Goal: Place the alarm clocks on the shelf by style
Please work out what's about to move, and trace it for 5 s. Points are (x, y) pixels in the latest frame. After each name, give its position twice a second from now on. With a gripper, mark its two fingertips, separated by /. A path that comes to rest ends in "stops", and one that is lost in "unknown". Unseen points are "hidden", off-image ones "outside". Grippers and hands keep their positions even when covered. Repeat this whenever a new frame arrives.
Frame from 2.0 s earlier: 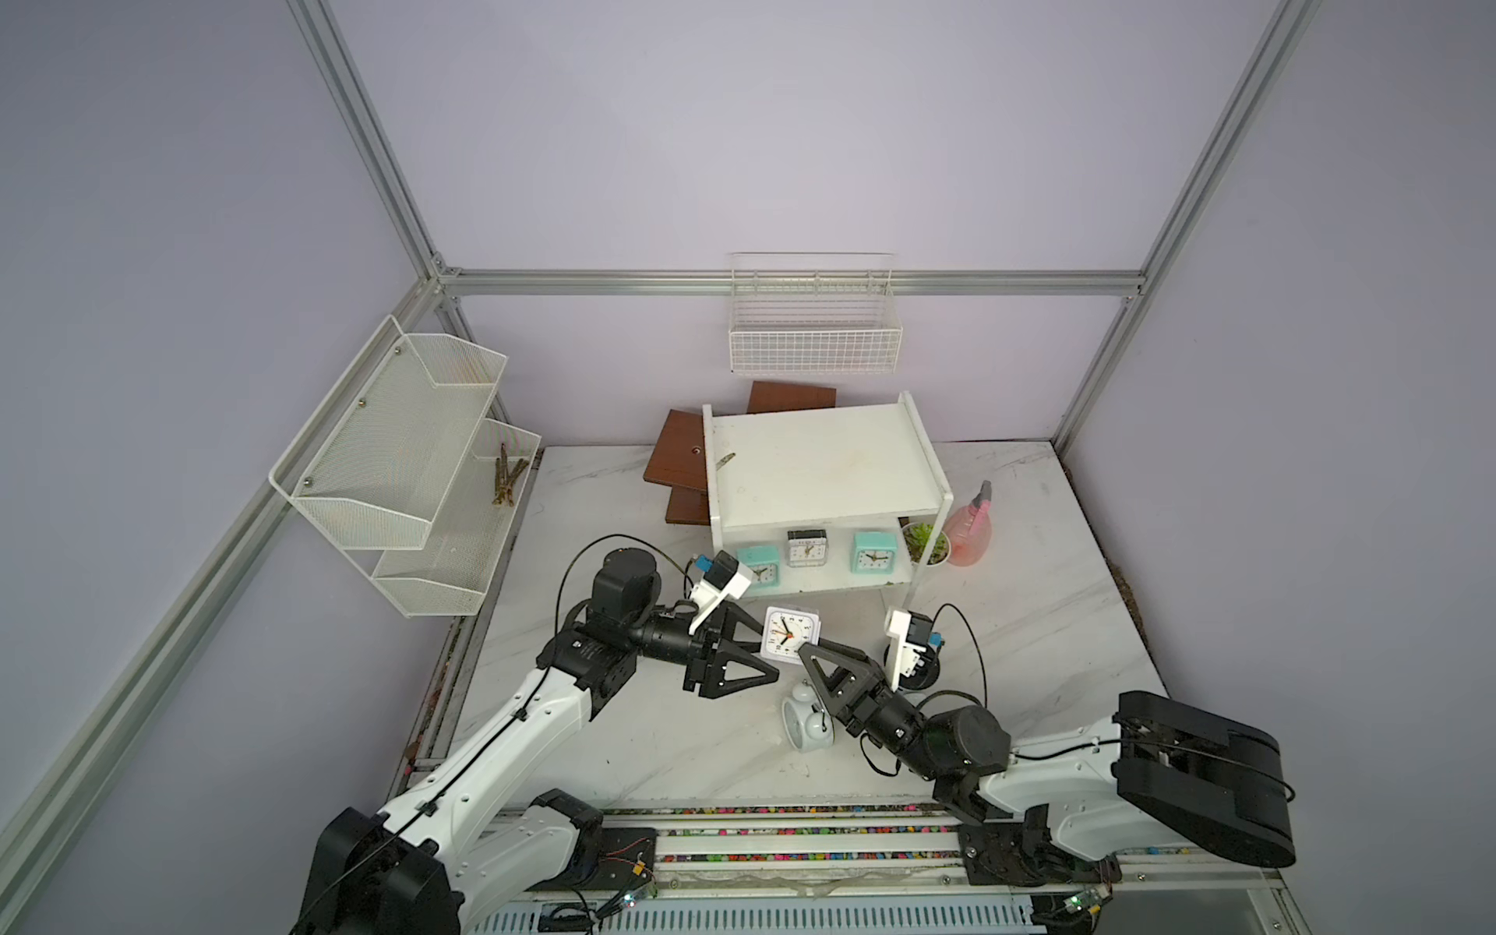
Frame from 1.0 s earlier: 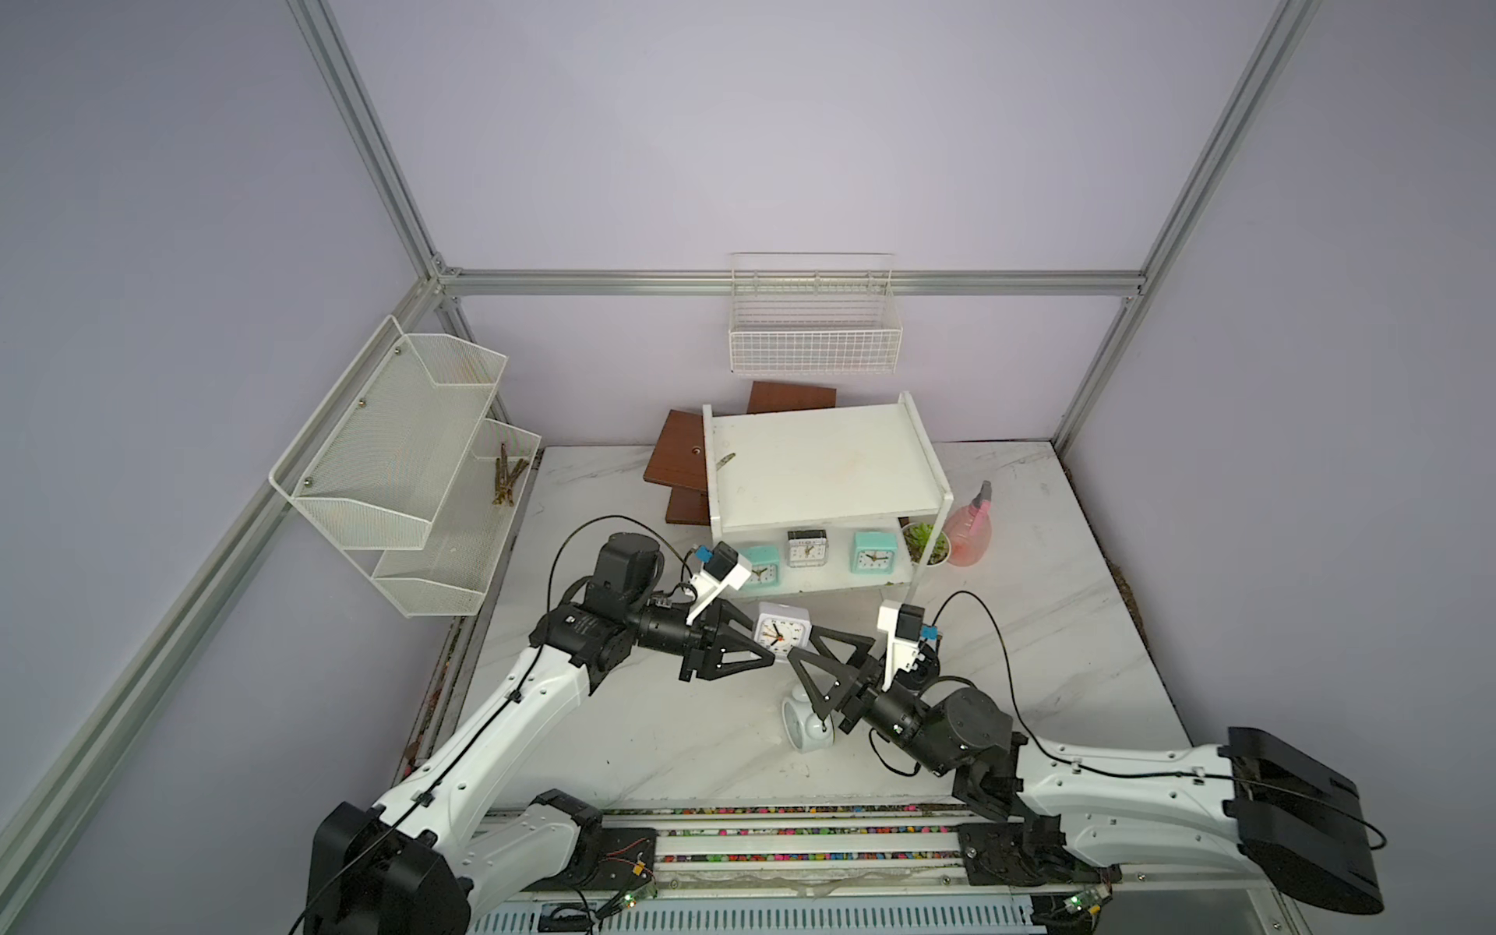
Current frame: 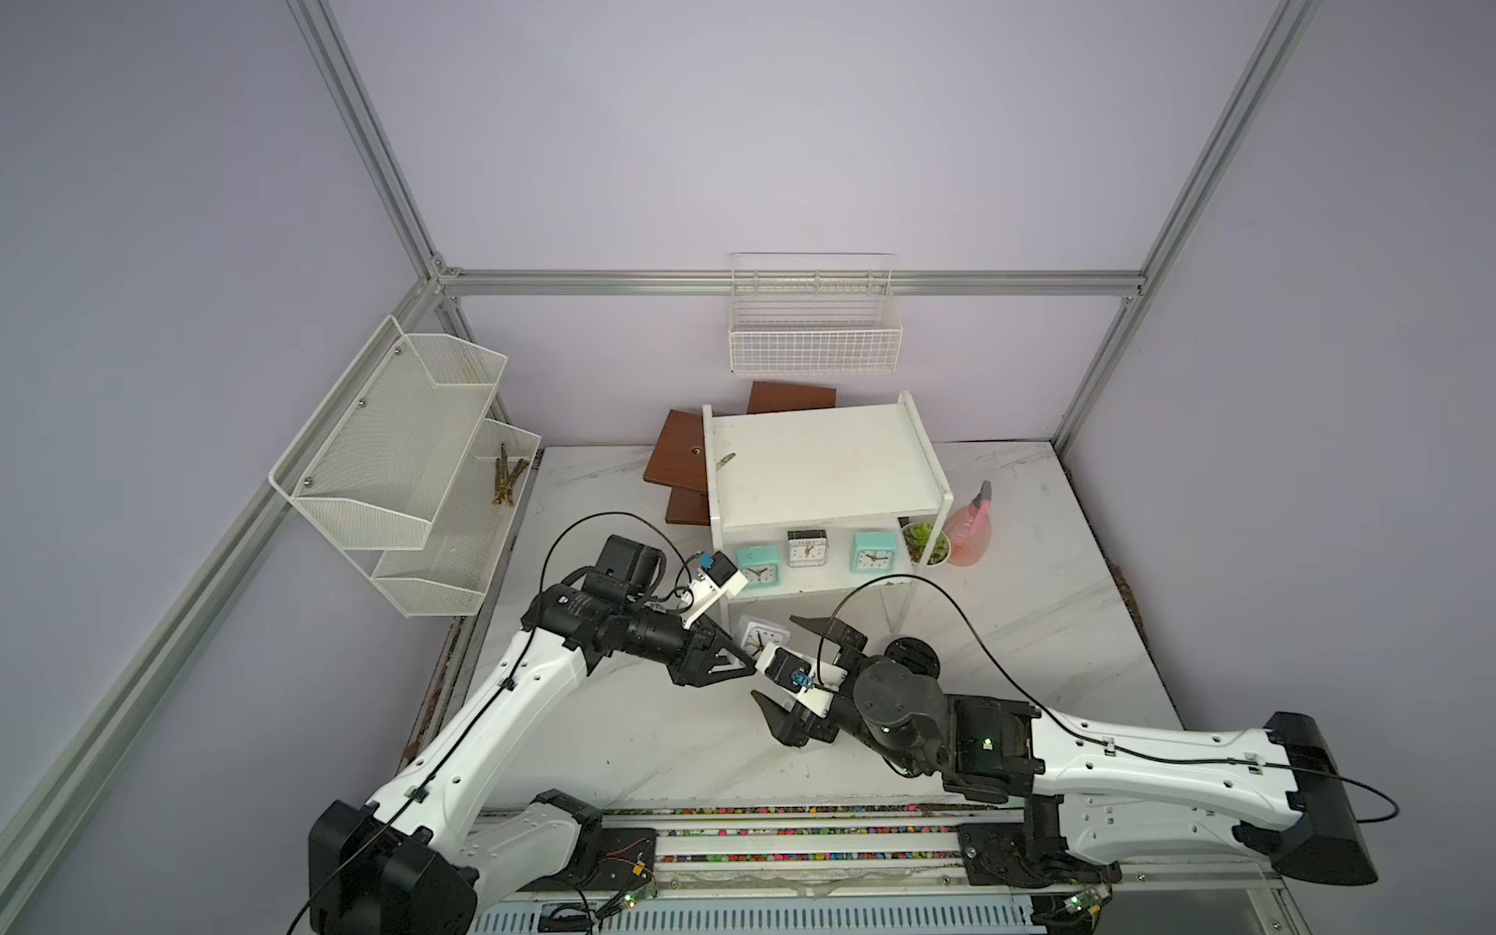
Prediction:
lilac square alarm clock: (764, 638) (764, 640) (764, 642) (764, 645) (782, 646) (805, 621) (828, 595) (823, 588) stops
robot's left gripper: (748, 657)/(755, 667) (748, 657)/(755, 666) (748, 658)/(755, 667) (748, 658)/(755, 667) (739, 645)/(757, 677) (722, 620)/(749, 665) stops
robot's right gripper: (754, 691)/(792, 619) (745, 685)/(782, 616) (741, 675)/(774, 618) (746, 669)/(771, 626) (767, 671)/(796, 632) (843, 621)/(884, 611) (811, 604)/(849, 594) (787, 589)/(826, 580) stops

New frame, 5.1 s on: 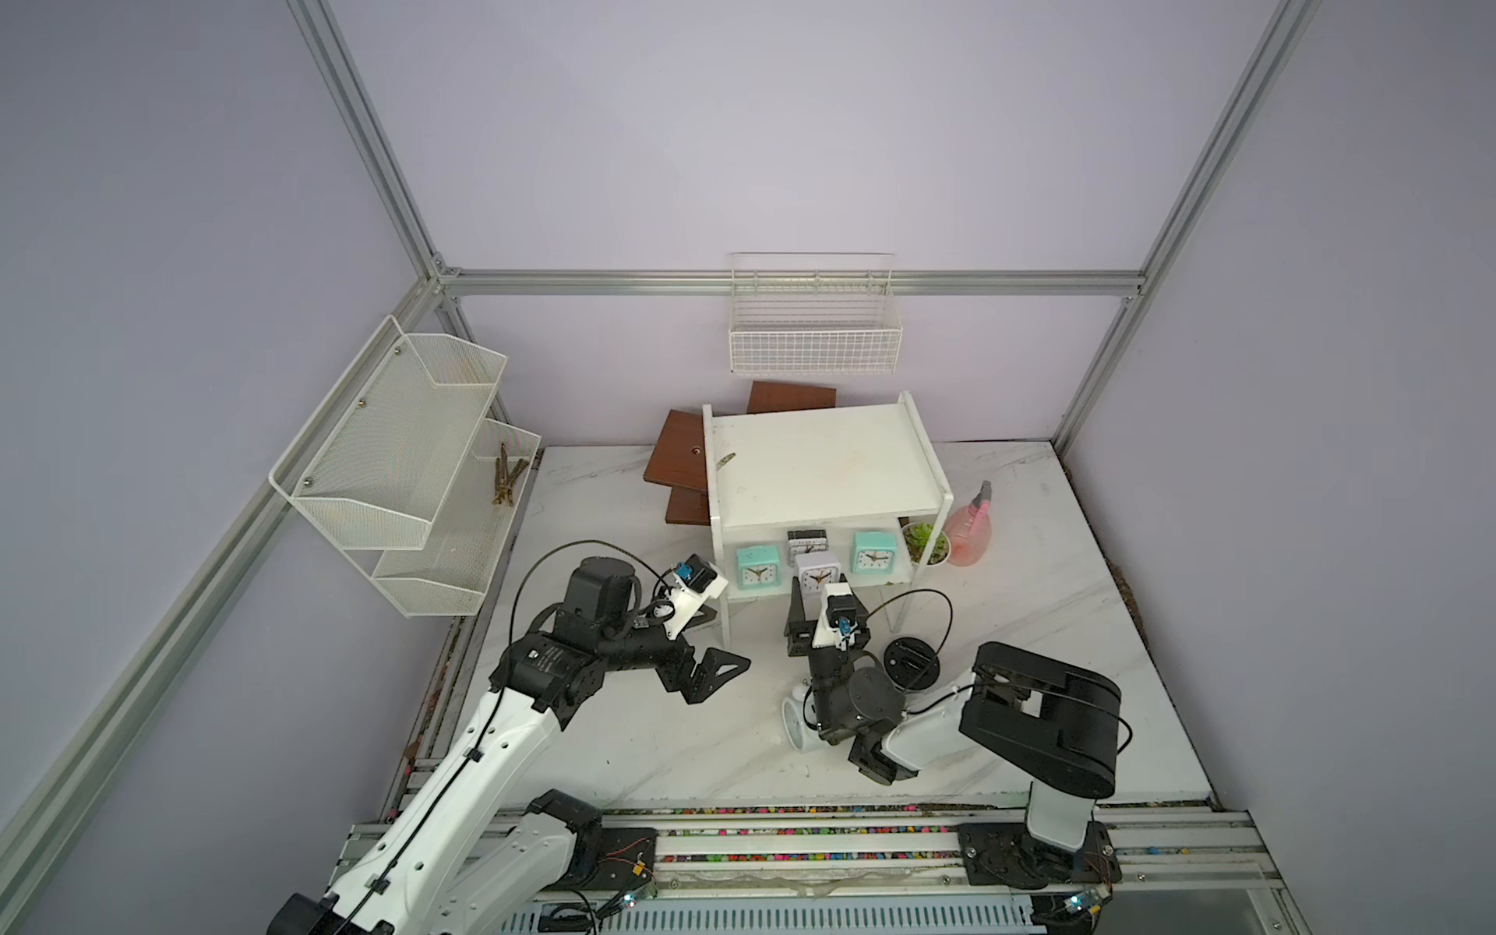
robot's right gripper: (794, 579)/(836, 576) (794, 576)/(836, 573) (792, 572)/(834, 568) (791, 566)/(833, 563) (791, 565)/(833, 563) (787, 567)/(837, 564) (789, 572)/(850, 566) (802, 571)/(856, 561) (816, 607)/(855, 599) (818, 589)/(837, 586) (814, 584)/(830, 583)

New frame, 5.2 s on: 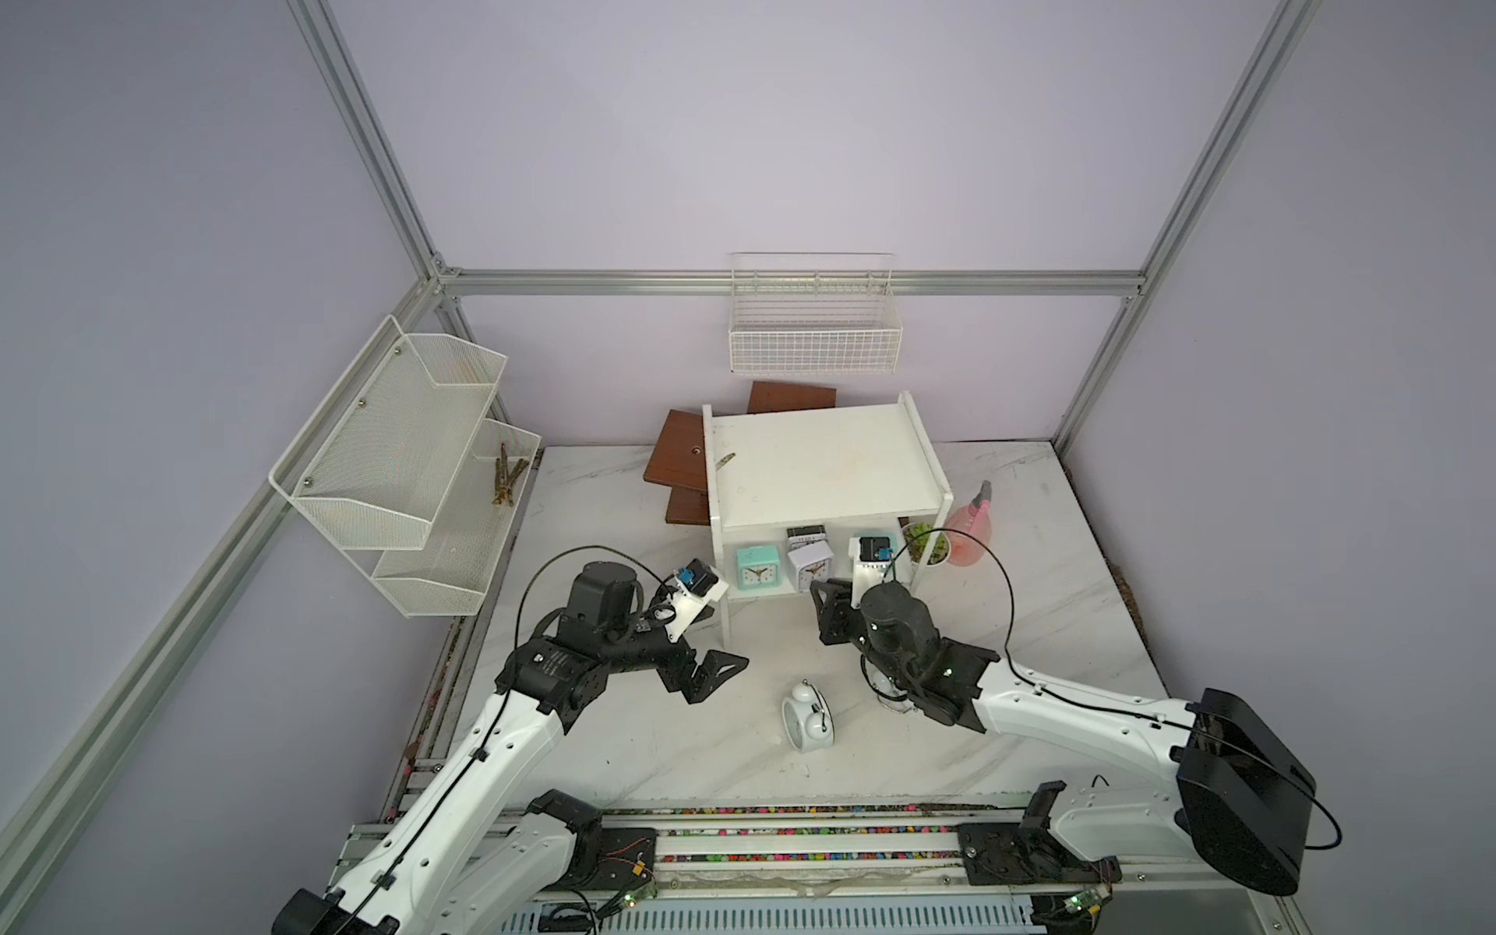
white twin-bell alarm clock: (806, 718) (806, 718) (806, 718) (806, 718) (806, 718) (808, 717) (808, 715) (786, 724) (776, 722) (775, 715) (770, 697)
robot's left gripper: (712, 612)/(746, 662) (712, 612)/(746, 661) (712, 612)/(745, 662) (717, 614)/(747, 666) (717, 613)/(747, 668) (717, 614)/(747, 668) (736, 637)/(750, 699) (753, 658)/(753, 724) (765, 685)/(758, 746) (763, 709)/(758, 742) (757, 697)/(757, 728)
robot's right gripper: (813, 584)/(829, 583) (803, 583)/(815, 582) (804, 588)/(817, 586) (796, 687)/(847, 669) (794, 732)/(844, 711) (799, 729)/(827, 717) (804, 729)/(827, 710) (785, 747)/(799, 719) (774, 746)/(786, 716) (775, 741)/(788, 712) (785, 721)/(821, 675)

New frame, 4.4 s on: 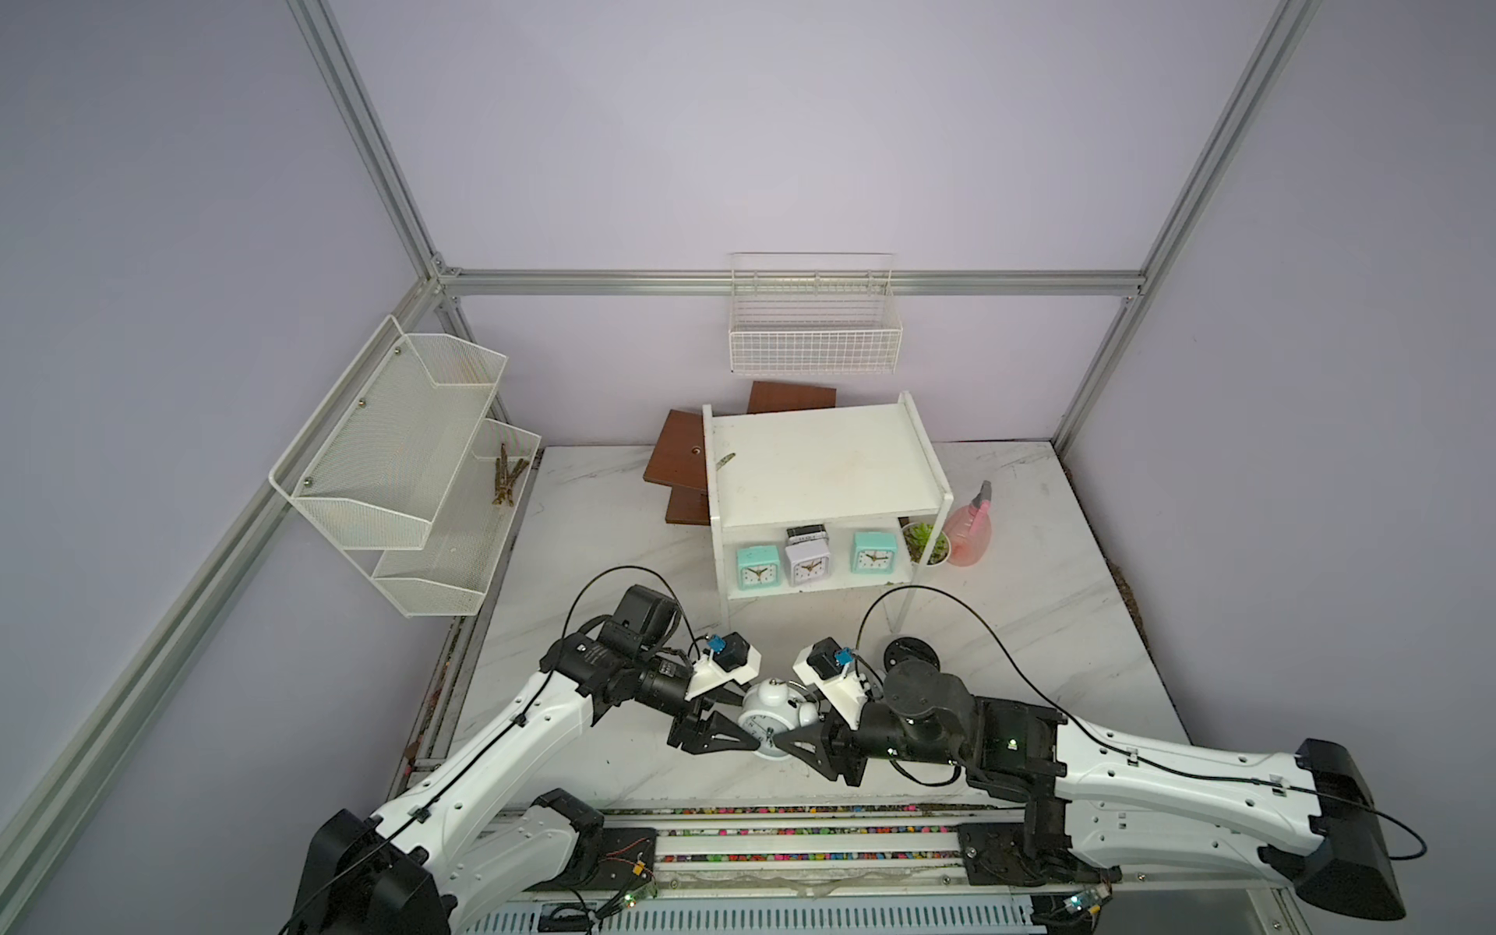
white twin-bell alarm clock: (776, 718) (771, 699) (764, 675) (755, 647) (755, 645) (758, 645) (762, 646) (763, 648) (768, 650) (777, 644) (798, 597)
robot's left gripper: (764, 706)/(758, 744) (759, 703)/(758, 734) (744, 661)/(753, 692) (735, 650)/(748, 678) (734, 649)/(748, 677) (736, 647)/(749, 676) (738, 647)/(751, 676) (734, 644)/(749, 674) (733, 647)/(748, 677) (734, 636)/(755, 683) (734, 631)/(757, 685)
robot's right gripper: (775, 742)/(787, 713) (780, 734)/(813, 682) (809, 662)/(844, 667) (767, 664)/(804, 672) (740, 653)/(784, 664) (744, 653)/(793, 667) (737, 652)/(788, 665) (727, 648)/(777, 660) (733, 645)/(773, 658) (745, 647)/(786, 654) (770, 592)/(829, 588)

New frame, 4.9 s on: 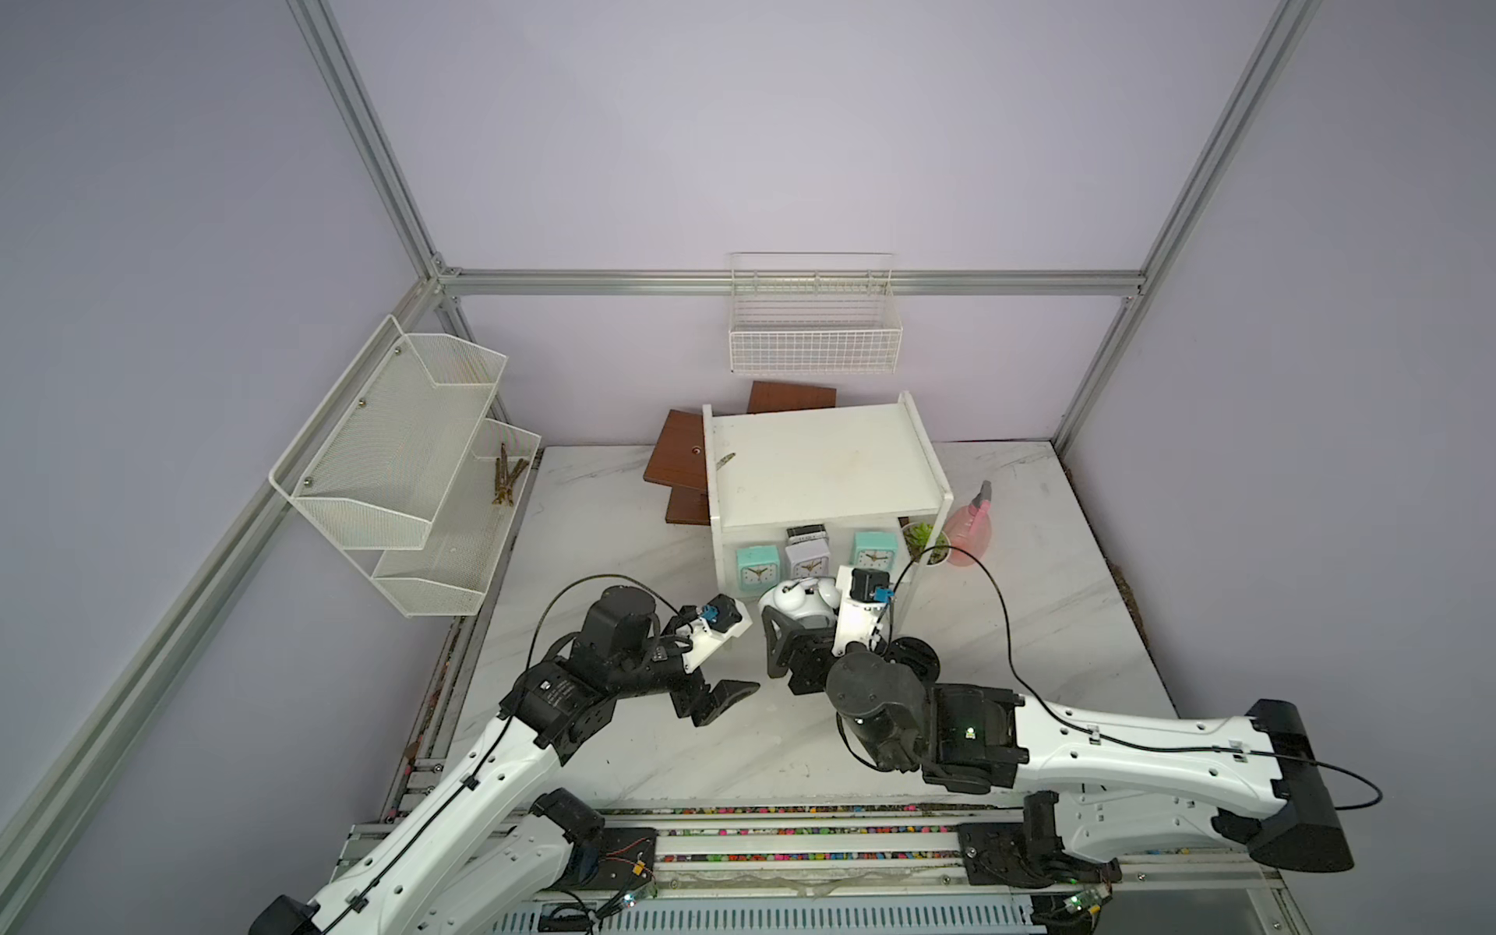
white twin-bell alarm clock: (802, 610) (782, 543) (763, 476) (765, 453) (774, 457) stops
robot's left gripper: (733, 631)/(757, 685) (739, 646)/(758, 704) (740, 650)/(757, 715) (740, 656)/(755, 728) stops
robot's right gripper: (766, 611)/(822, 608) (774, 506)/(843, 503) (717, 465)/(785, 458) (734, 460)/(800, 455) (734, 459)/(803, 454) (732, 458)/(807, 453) (808, 512)/(883, 504) (845, 648)/(910, 641) (880, 690)/(944, 705) (879, 677)/(936, 704) (888, 663)/(936, 694)

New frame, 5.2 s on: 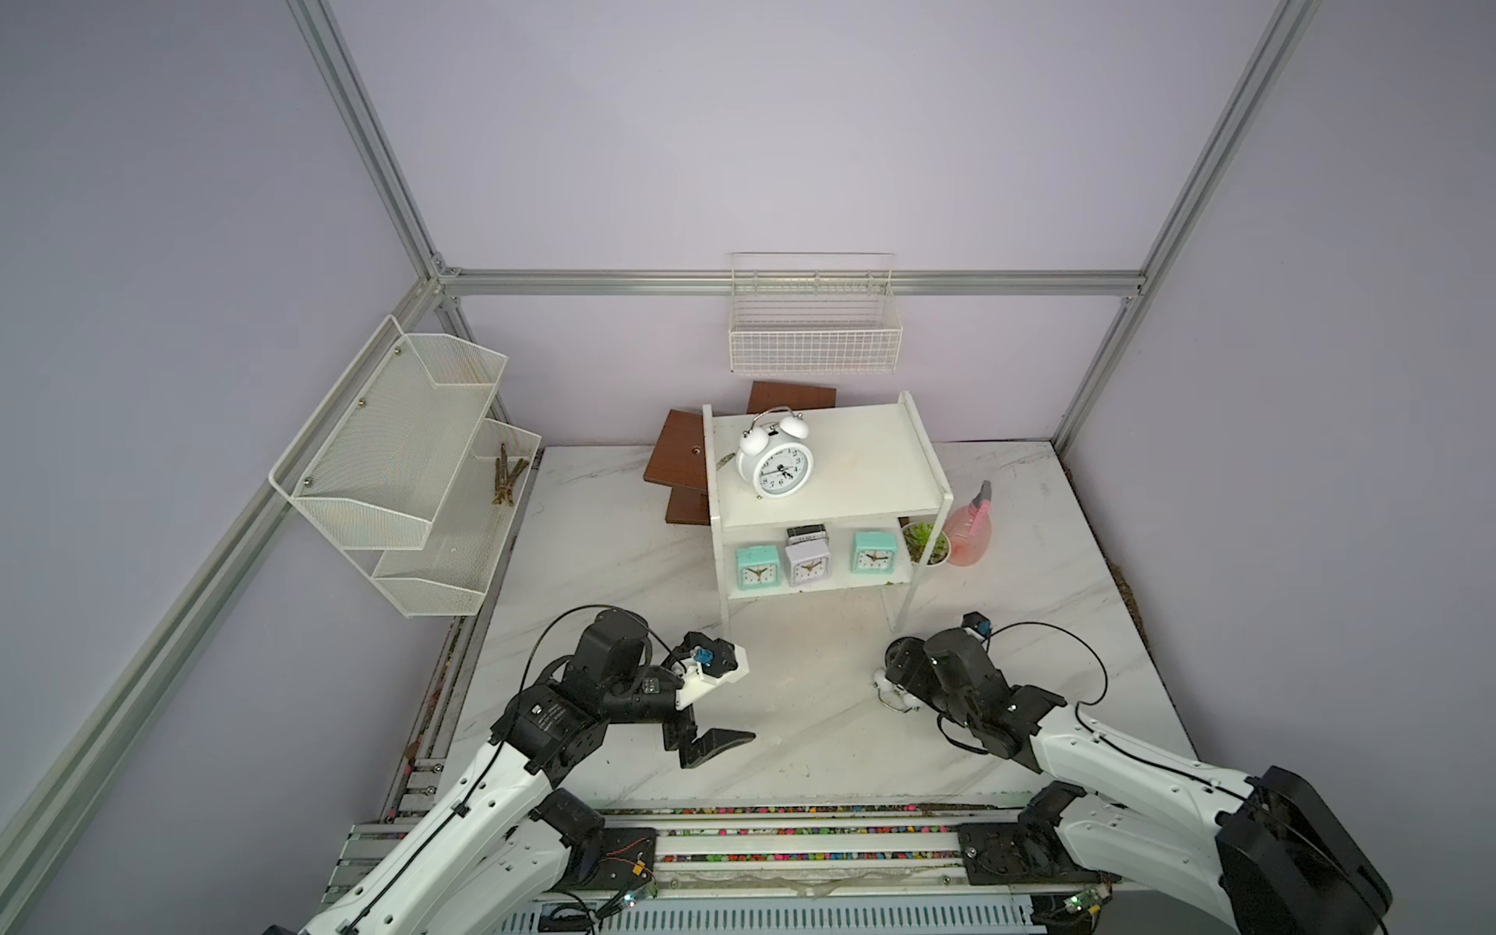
white twin-bell alarm clock with black back: (907, 671) (877, 663) (856, 669) (835, 669) (819, 669) (816, 671) (816, 671) (814, 669) (813, 669) (819, 670) (824, 677)
robot's left gripper: (739, 662)/(752, 734) (744, 668)/(756, 738) (747, 671)/(758, 742) (748, 673)/(758, 744) (760, 686)/(767, 756) stops
robot's right gripper: (891, 654)/(938, 684) (857, 657)/(899, 669) (845, 679)/(883, 684) (836, 665)/(869, 674) (819, 692)/(839, 690) (826, 675)/(847, 678) (832, 674)/(849, 681) (824, 663)/(841, 671) (824, 659)/(843, 668) (827, 654)/(838, 658) (842, 674)/(852, 676)

